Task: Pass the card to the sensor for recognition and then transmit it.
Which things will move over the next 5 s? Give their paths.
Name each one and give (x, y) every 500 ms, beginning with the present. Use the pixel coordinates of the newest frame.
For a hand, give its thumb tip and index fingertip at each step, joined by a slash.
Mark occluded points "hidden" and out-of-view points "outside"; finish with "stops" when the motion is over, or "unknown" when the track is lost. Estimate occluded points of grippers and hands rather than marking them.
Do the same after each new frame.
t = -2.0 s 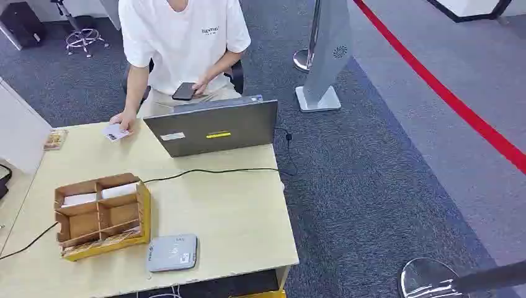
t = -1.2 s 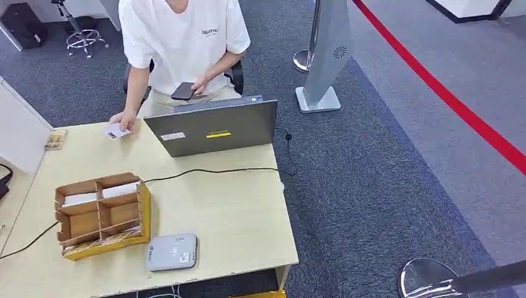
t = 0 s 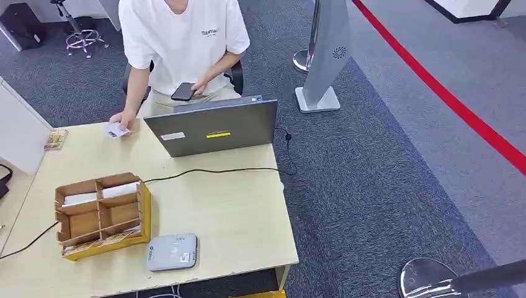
white ID card with photo: (117, 130) (112, 130) (117, 127) (118, 128) (120, 127) (89, 116) (78, 109) (79, 107) (82, 106) hidden hidden
robot hand: outside outside outside outside outside (35, 126)/(0, 147) (41, 123)/(0, 139) (50, 119)/(0, 126) (52, 118)/(0, 123) (103, 106)/(99, 65) (125, 110)/(136, 67)
human hand on the left: (122, 128)/(111, 122) (118, 128)/(106, 122) (123, 125)/(110, 121) (122, 126)/(109, 122) (120, 123)/(108, 123) (91, 109)/(81, 112) (81, 103)/(73, 109) (83, 102)/(79, 111) (86, 101)/(84, 111) (111, 118)/(108, 123) (119, 120)/(113, 123)

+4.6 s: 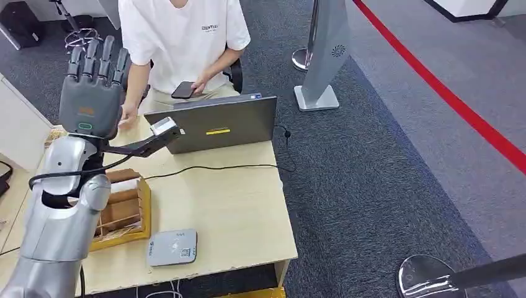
robot hand: (115, 103)/(124, 50) (128, 111)/(139, 71) (141, 120)/(154, 93) (148, 123)/(158, 111) (147, 124)/(156, 115) (148, 125)/(158, 116) (178, 151)/(189, 140) (200, 181)/(211, 170) (202, 204)/(213, 193) (202, 210)/(213, 199) (198, 217)/(208, 206)
human hand on the left: (118, 122)/(113, 126) (120, 119)/(113, 123) (122, 116)/(112, 119) (126, 115)/(114, 119) (127, 115)/(114, 118) (129, 124)/(119, 126) (129, 128)/(122, 132) stops

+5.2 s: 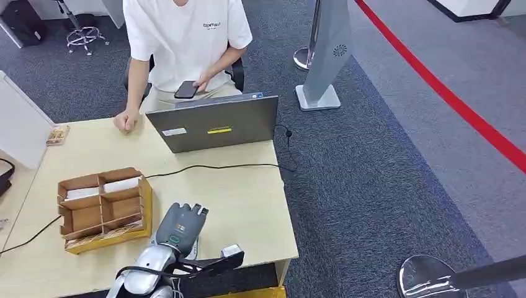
robot hand: (196, 221)/(205, 211) (191, 227)/(199, 218) (188, 231)/(195, 222) (181, 201)/(189, 191) (156, 132)/(165, 119) (137, 112)/(146, 98) (134, 111)/(142, 97) (133, 111)/(142, 97) (106, 106)/(111, 93) (87, 104)/(92, 91) (87, 104)/(92, 91)
human hand on the left: (129, 128)/(122, 131) (130, 128)/(123, 131) (130, 128)/(123, 131) (130, 128)/(123, 131) (130, 128)/(123, 131) (129, 123)/(121, 126) (119, 110)/(106, 115) (115, 104)/(99, 111) (94, 101)/(80, 107) (81, 100)/(67, 105) (81, 100)/(67, 105)

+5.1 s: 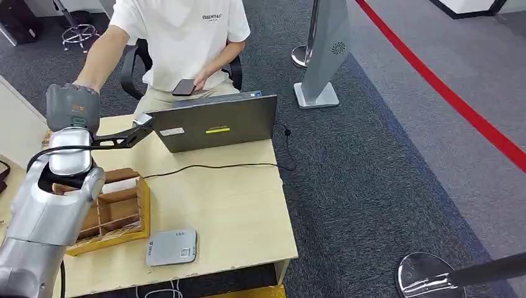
robot hand: (87, 104)/(92, 91) (87, 104)/(92, 91) (90, 105)/(93, 82) (93, 107)/(96, 73) (94, 108)/(98, 75) (102, 113)/(106, 79) (138, 128)/(150, 95) (156, 156)/(174, 119) (150, 207)/(159, 156) (137, 229)/(141, 176) (124, 245)/(125, 193)
human hand on the left: (81, 100)/(67, 105) (81, 100)/(67, 105) (92, 105)/(80, 109) (116, 121)/(106, 126) stops

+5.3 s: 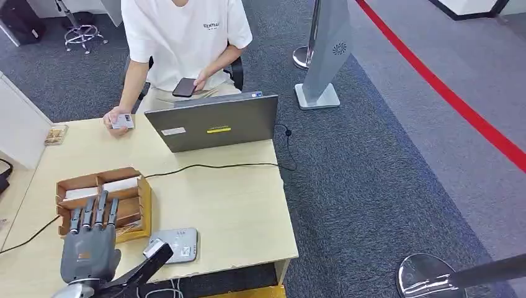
white ID card with photo: (122, 121) (122, 121) (122, 121) (122, 121) (122, 121) (122, 121) (122, 121) (124, 123) (128, 134) stops
robot hand: (118, 251)/(116, 199) (117, 247)/(116, 196) (116, 243)/(117, 192) (122, 241)/(123, 194) (122, 243)/(123, 195) (118, 243)/(117, 200) (114, 238)/(113, 213) (112, 234)/(112, 220) (111, 234)/(111, 220) (111, 227)/(112, 211) (103, 191)/(106, 172)
human hand on the left: (114, 121)/(109, 127) (114, 121)/(109, 127) (113, 121)/(109, 127) (113, 121)/(109, 127) (114, 121)/(109, 127) (114, 121)/(109, 127) (114, 121)/(110, 127) (117, 122)/(111, 128) (131, 130)/(125, 138) (131, 132)/(126, 138) (116, 134)/(120, 146)

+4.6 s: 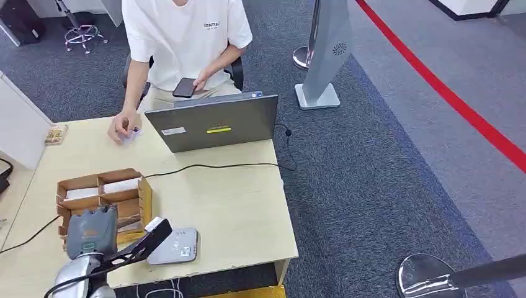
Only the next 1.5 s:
thin pale card: (120, 223) hidden hidden (77, 115)
robot hand: (111, 226)/(113, 208) (101, 183)/(104, 163) (88, 144)/(91, 122) (67, 125)/(69, 103)
human hand on the left: (130, 132)/(126, 137) (113, 134)/(118, 148) (94, 131)/(105, 149) (74, 109)/(72, 118)

